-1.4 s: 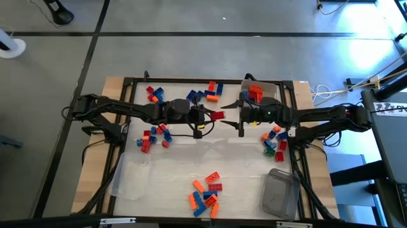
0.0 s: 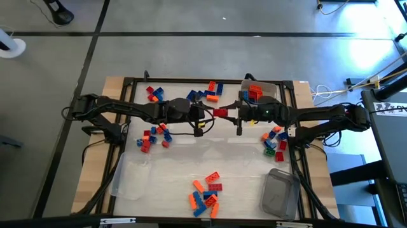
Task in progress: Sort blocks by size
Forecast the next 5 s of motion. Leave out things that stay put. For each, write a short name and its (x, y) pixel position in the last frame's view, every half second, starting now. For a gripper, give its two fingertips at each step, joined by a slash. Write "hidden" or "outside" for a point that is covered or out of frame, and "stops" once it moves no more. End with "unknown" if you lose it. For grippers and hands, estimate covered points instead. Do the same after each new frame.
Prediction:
red brick: (220, 113) (232, 105) (243, 97) (252, 92) (252, 97) (252, 98) (252, 98) hidden hidden hidden hidden
robot's left gripper: (214, 110)/(215, 119) (207, 109)/(208, 118) (206, 108)/(208, 117) (207, 107)/(208, 116) (207, 107)/(208, 116) (207, 107)/(208, 116) (205, 105)/(207, 114) (197, 101)/(200, 109) (196, 104)/(199, 112) (193, 107)/(195, 115) (193, 107)/(195, 115)
robot's right gripper: (219, 115)/(220, 109) (235, 98)/(238, 92) (251, 86)/(256, 82) (253, 87)/(258, 84) (251, 88)/(256, 86) (251, 88)/(259, 84) (248, 87)/(258, 81) (229, 96)/(235, 88) (217, 103)/(221, 93) (213, 102)/(217, 92) (215, 105)/(218, 97)

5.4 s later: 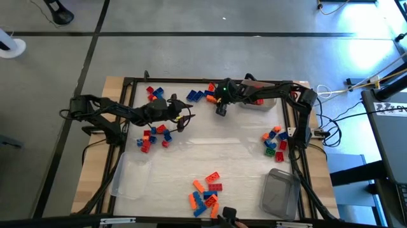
orange brick: (212, 99) (211, 99) (215, 96) (230, 89) (244, 91) (247, 93) (248, 94) stops
robot's left gripper: (193, 107)/(195, 115) (193, 108)/(195, 115) (193, 108)/(195, 116) (193, 108)/(195, 116) (193, 108)/(195, 116) (193, 108)/(195, 116) (193, 103)/(196, 110) (184, 91)/(189, 97) (185, 92)/(190, 97) (187, 96)/(192, 101) (187, 96)/(192, 101)
robot's right gripper: (214, 103)/(216, 99) (213, 103)/(215, 99) (217, 99)/(219, 96) (234, 92)/(236, 89) (250, 91)/(252, 88) (251, 93)/(254, 90) (247, 96)/(254, 89) (238, 114)/(243, 105) (231, 133)/(233, 122) stops

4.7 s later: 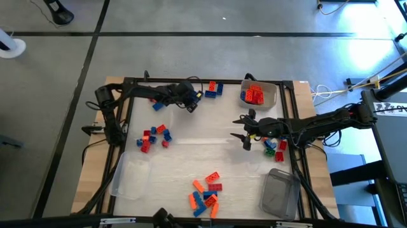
blue brick: (191, 96) (192, 96) (192, 96) (192, 96) (193, 94) (195, 93) (197, 94) (210, 106) (219, 121) (220, 127) (220, 127)
robot's left gripper: (187, 95)/(192, 100) (187, 95)/(192, 100) (188, 95)/(192, 99) (188, 95)/(192, 99) (188, 95)/(192, 99) (188, 96)/(191, 99) (194, 94)/(197, 98) (207, 105)/(209, 110) (216, 122)/(216, 128) stops
robot's right gripper: (231, 133)/(233, 122) (231, 133)/(233, 122) (231, 133)/(233, 122) (231, 133)/(233, 122) (231, 133)/(233, 122) (231, 133)/(233, 122) (230, 132)/(232, 122) (228, 128)/(231, 117) (227, 132)/(228, 120) (223, 134)/(223, 121) (220, 132)/(221, 120)

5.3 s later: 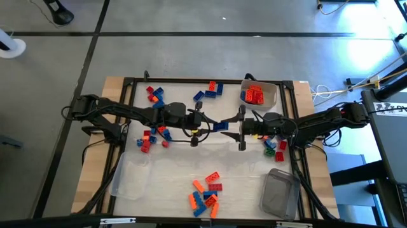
robot's left gripper: (217, 124)/(216, 130) (217, 123)/(216, 130) (210, 116)/(210, 125) (206, 116)/(206, 125) (206, 116)/(206, 125) (205, 117)/(206, 125) (205, 117)/(206, 125) (205, 114)/(206, 122) (198, 99)/(202, 105) (194, 93)/(199, 98) (195, 96)/(199, 101)
robot's right gripper: (220, 132)/(221, 122) (221, 131)/(221, 124) (229, 117)/(231, 110) (252, 95)/(257, 91) (265, 92)/(269, 89) (267, 97)/(271, 94) (265, 97)/(273, 93) (252, 92)/(259, 88) (237, 100)/(243, 93) (231, 106)/(235, 98) (231, 105)/(235, 97)

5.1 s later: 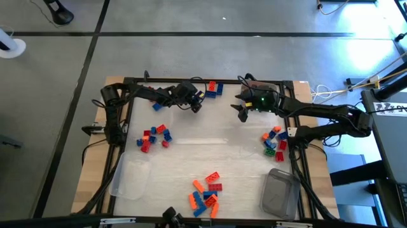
blue brick: (198, 96) (198, 96) (199, 96) (208, 102) (218, 108) (222, 111) (223, 112) (223, 113) (223, 113) hidden hidden
robot's left gripper: (195, 96)/(199, 101) (194, 96)/(198, 101) (196, 97)/(198, 101) (200, 98)/(202, 102) (214, 108)/(215, 113) (218, 111)/(219, 117) (219, 115)/(219, 120) (219, 115)/(219, 120) (218, 111)/(218, 119) (205, 106)/(207, 114) (203, 107)/(205, 115)
robot's right gripper: (231, 105)/(235, 97) (231, 105)/(235, 97) (231, 105)/(236, 97) (232, 106)/(236, 98) (228, 112)/(229, 103) (227, 119)/(226, 109) (223, 120)/(223, 110) (223, 118)/(223, 112) (223, 117)/(223, 111) (234, 98)/(237, 93) (257, 87)/(262, 84)

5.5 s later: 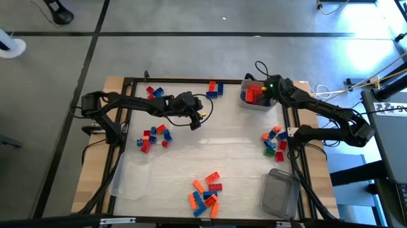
robot's left gripper: (203, 107)/(205, 115) (203, 107)/(205, 115) (203, 107)/(205, 115) (206, 107)/(208, 114) (205, 92)/(208, 99) (204, 88)/(206, 95) (208, 91)/(209, 98) (207, 94)/(208, 100) (208, 96)/(208, 100) stops
robot's right gripper: (266, 89)/(271, 87) (265, 95)/(271, 92) (259, 90)/(267, 86) (240, 93)/(246, 87) (233, 100)/(237, 93) (231, 101)/(236, 94) (231, 101)/(236, 94) (231, 101)/(236, 94) (231, 101)/(236, 94) (231, 101)/(236, 94) (229, 106)/(232, 98)

